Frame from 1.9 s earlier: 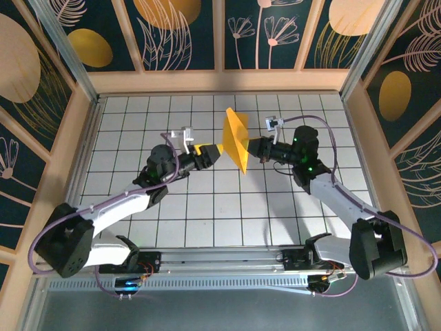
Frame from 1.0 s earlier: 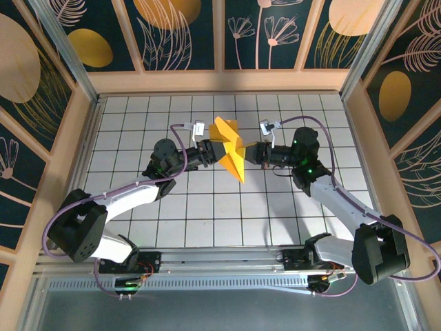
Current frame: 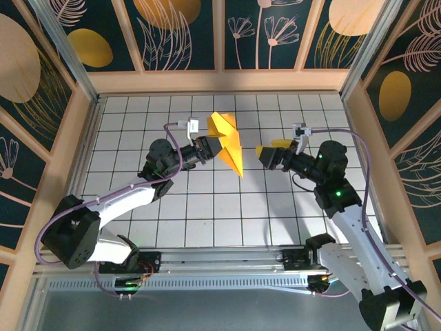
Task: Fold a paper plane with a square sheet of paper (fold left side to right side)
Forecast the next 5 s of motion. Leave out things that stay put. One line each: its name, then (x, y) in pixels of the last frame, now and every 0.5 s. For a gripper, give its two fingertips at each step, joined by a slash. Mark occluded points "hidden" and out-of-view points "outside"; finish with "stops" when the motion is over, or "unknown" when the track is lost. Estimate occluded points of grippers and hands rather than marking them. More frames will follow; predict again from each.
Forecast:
folded yellow paper: (227, 140) (231, 138) (235, 140) (235, 143) (236, 143) (246, 154) (253, 162) (247, 165) (247, 165) (247, 166) (244, 169)
robot's left gripper: (227, 138)/(227, 138) (231, 136)/(231, 136) (234, 138)/(234, 138) (235, 142)/(235, 142) (226, 141)/(229, 142) (183, 146)/(193, 144) (158, 158)/(168, 155) (163, 165)/(174, 162) (191, 160)/(204, 157) (226, 157)/(237, 154) (235, 160)/(242, 158)
robot's right gripper: (257, 147)/(271, 143) (256, 162)/(266, 158) (245, 164)/(253, 158) (240, 159)/(244, 155) (243, 152)/(243, 152) (249, 152)/(249, 152) (252, 169)/(252, 169) (238, 174)/(246, 170) (238, 170)/(257, 168) (260, 171)/(281, 178) (270, 170)/(288, 179)

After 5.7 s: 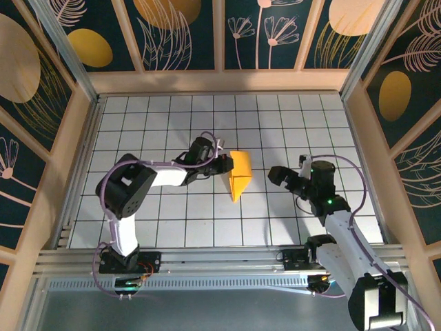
folded yellow paper: (240, 172) (235, 181) (232, 188) (232, 189) (232, 190) (233, 189) (235, 189) stops
robot's left gripper: (234, 164)/(234, 164) (227, 177)/(227, 177) (227, 181)/(227, 181) (226, 181)/(226, 181) (225, 182)/(225, 182) (218, 176)/(225, 177) (206, 171)/(218, 175) (222, 194)/(234, 202) (232, 196)/(244, 204) (228, 197)/(239, 205) (231, 200)/(234, 202)
robot's right gripper: (270, 172)/(286, 179) (254, 179)/(267, 182) (240, 187)/(250, 186) (234, 184)/(240, 183) (236, 179)/(240, 178) (242, 179)/(242, 179) (245, 179)/(245, 179) stops

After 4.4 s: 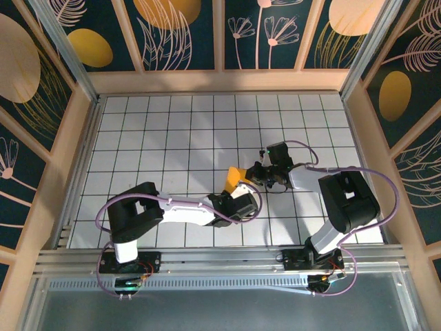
robot's left gripper: (229, 197)/(240, 206) (230, 199)/(234, 202) (232, 200)/(232, 200) (232, 197)/(233, 197) (235, 196)/(235, 196) (242, 195)/(242, 195) (243, 194)/(244, 194) (242, 194)/(242, 194) (242, 195)/(242, 195) (242, 195)/(242, 195) (237, 196)/(239, 194)
robot's right gripper: (245, 178)/(245, 178) (245, 177)/(245, 177) (247, 176)/(250, 178) (267, 162)/(280, 168) (267, 174)/(282, 179) (264, 179)/(276, 185) (255, 180)/(262, 185) (248, 181)/(255, 186) (244, 180)/(250, 184) stops

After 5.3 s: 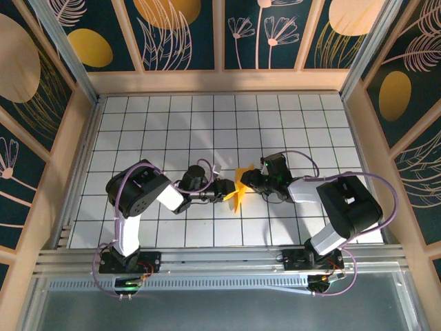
robot's left gripper: (236, 192)/(238, 189) (237, 189)/(239, 188) (238, 188)/(238, 188) (238, 188)/(238, 188) (238, 189)/(238, 188) (238, 188)/(238, 188) (239, 188)/(239, 188) (239, 188)/(239, 188) (239, 187)/(239, 187) (233, 175)/(234, 174) (242, 189)/(242, 189)

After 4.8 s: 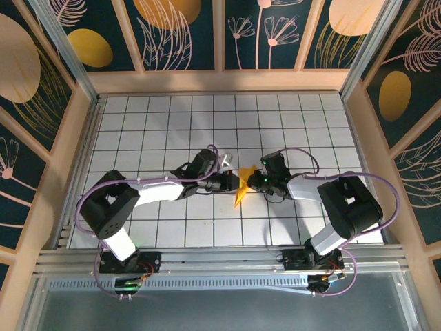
robot's left gripper: (240, 184)/(241, 184) (242, 194)/(242, 194) (242, 198)/(242, 198) (241, 201)/(241, 201) (242, 202)/(242, 202) (241, 202)/(241, 202) (240, 201)/(241, 201) (240, 201)/(240, 201) (239, 199)/(239, 199) stops

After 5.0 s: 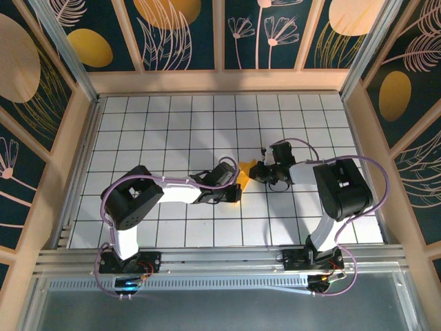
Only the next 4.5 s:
robot's right gripper: (250, 175)/(250, 175) (250, 172)/(250, 172) (255, 163)/(255, 164) (265, 153)/(265, 153) (247, 176)/(247, 176) (240, 184)/(240, 184) stops

